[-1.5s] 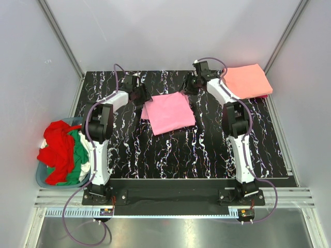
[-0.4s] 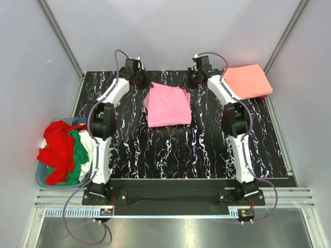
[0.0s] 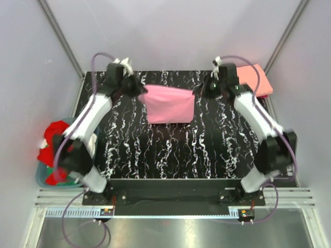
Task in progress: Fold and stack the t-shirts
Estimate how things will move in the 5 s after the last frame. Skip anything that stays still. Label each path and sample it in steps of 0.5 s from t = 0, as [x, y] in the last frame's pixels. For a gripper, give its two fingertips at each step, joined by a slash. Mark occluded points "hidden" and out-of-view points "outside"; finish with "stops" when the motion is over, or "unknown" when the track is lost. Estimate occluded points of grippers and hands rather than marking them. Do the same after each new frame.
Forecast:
pink t-shirt: [169, 104] [169, 116] [170, 128] [170, 129] [170, 129] [171, 124] stops
robot's left gripper: [147, 90]/[147, 90] [132, 156]/[147, 152] [130, 154]/[145, 148] [138, 149]/[149, 144] [150, 137]/[150, 137] [168, 115]/[169, 115] [165, 119]/[166, 118] [154, 112]/[165, 110] [141, 132]/[154, 131] [144, 145]/[156, 142] [153, 149]/[162, 147]
robot's right gripper: [193, 94]/[193, 94] [194, 141]/[208, 146] [186, 127]/[201, 131] [184, 125]/[198, 127] [186, 127]/[186, 127] [176, 113]/[176, 113] [177, 115]/[178, 115] [176, 111]/[188, 113] [187, 126]/[202, 129] [186, 142]/[197, 145] [190, 142]/[190, 142]

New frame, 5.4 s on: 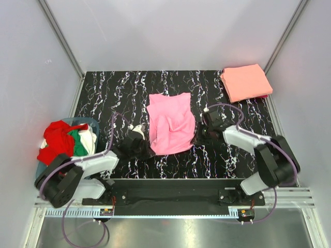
pink t-shirt: [171, 124] [174, 132] [175, 127] [177, 110] [172, 122] [171, 127] [172, 124] [172, 122] [174, 133] [175, 141] [176, 132]
robot's left gripper: [155, 153]/[155, 153] [152, 152]/[152, 152] [153, 127]/[153, 127] [156, 103]/[156, 103] [144, 137]/[153, 136] [135, 133]/[151, 129] [131, 129]/[145, 124] [144, 113]/[144, 113] [159, 157]/[160, 157] [137, 176]/[153, 180] [148, 139]/[162, 139]
robot's right gripper: [192, 143]/[192, 143] [196, 150]/[196, 150] [193, 127]/[193, 128] [191, 99]/[191, 99] [190, 134]/[199, 138] [196, 123]/[211, 130] [199, 127]/[208, 131] [198, 113]/[198, 113] [187, 159]/[187, 159] [191, 161]/[208, 166] [180, 130]/[195, 134]

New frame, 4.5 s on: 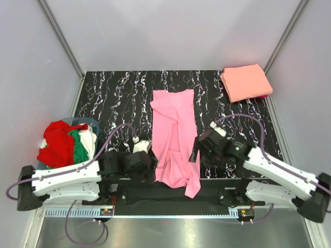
pink t-shirt: [175, 141] [176, 132] [178, 123] [179, 116] [179, 116] [179, 116] [179, 115] [179, 115] [178, 120] [177, 125] [176, 125]
robot's left gripper: [138, 174]/[155, 177] [149, 137]/[162, 137] [154, 112]/[165, 110] [148, 95]/[163, 92] [145, 137]/[160, 135] [151, 144]/[162, 142] [166, 137]/[166, 137] [172, 147]/[172, 147] [153, 155]/[153, 155] [151, 156]/[151, 156] [179, 159]/[184, 178]
robot's right gripper: [190, 160]/[208, 165] [179, 128]/[193, 131] [176, 104]/[188, 109] [180, 93]/[192, 100] [189, 134]/[203, 137] [194, 147]/[206, 151] [196, 149]/[208, 153] [197, 148]/[209, 152] [198, 148]/[209, 152] [196, 149]/[208, 152] [197, 148]/[211, 152]

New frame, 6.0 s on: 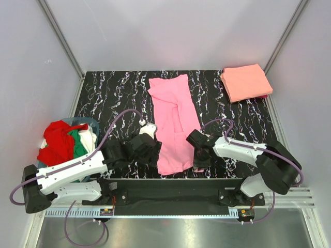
pink t-shirt: [176, 126] [176, 126] [176, 127] [176, 127] [175, 127] [175, 130] [174, 133] [174, 133] [174, 131] [173, 119] [173, 116]
robot's left gripper: [143, 152]/[158, 158] [143, 152]/[158, 156] [141, 153]/[159, 157] [140, 165]/[155, 164] [152, 165]/[163, 162] [161, 171]/[161, 171] [152, 180]/[165, 178] [162, 179]/[162, 179] [163, 176]/[163, 176] [158, 144]/[158, 144] [156, 125]/[156, 125]
robot's right gripper: [195, 169]/[198, 169] [191, 162]/[191, 162] [176, 168]/[193, 165] [200, 159]/[213, 163] [194, 161]/[202, 164] [197, 166]/[197, 166] [194, 174]/[203, 178] [196, 175]/[196, 175] [195, 174]/[195, 174] [191, 140]/[191, 140] [189, 120]/[189, 120]

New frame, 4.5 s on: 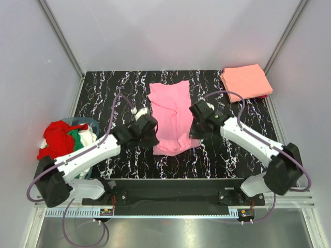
robot's left gripper: [158, 142]/[158, 142] [156, 125]/[156, 125] [152, 121]/[158, 119] [146, 115]/[152, 114] [155, 134]/[160, 134] [156, 105]/[161, 104] [145, 122]/[154, 121] [145, 147]/[156, 144] [158, 146]/[158, 146] [160, 154]/[160, 154] [149, 159]/[149, 159]
robot's right gripper: [191, 137]/[191, 137] [189, 120]/[189, 120] [185, 116]/[191, 118] [190, 117]/[197, 119] [181, 130]/[183, 130] [177, 103]/[184, 105] [188, 123]/[201, 126] [191, 137]/[202, 141] [193, 138]/[194, 138] [194, 153]/[194, 153] [194, 158]/[194, 158]

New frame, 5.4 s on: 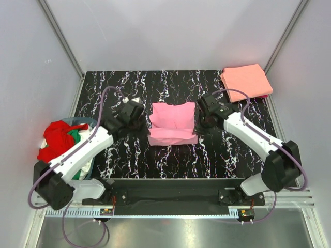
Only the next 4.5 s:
pink t-shirt: [173, 125] [174, 122] [175, 113] [175, 112] [172, 114] [173, 142] [173, 158] [173, 157] [173, 157] [172, 152]
robot's left gripper: [149, 133]/[149, 133] [153, 117]/[153, 117] [152, 101]/[156, 100] [142, 109]/[153, 104] [150, 122]/[161, 118] [153, 152]/[163, 151] [141, 152]/[154, 152] [146, 148]/[158, 149] [156, 145]/[156, 145] [152, 137]/[152, 137]
robot's right gripper: [195, 134]/[195, 134] [195, 120]/[195, 120] [187, 97]/[196, 100] [186, 106]/[200, 112] [182, 119]/[190, 123] [182, 152]/[190, 155] [189, 148]/[205, 153] [192, 147]/[205, 150] [194, 146]/[195, 146] [195, 137]/[195, 137]

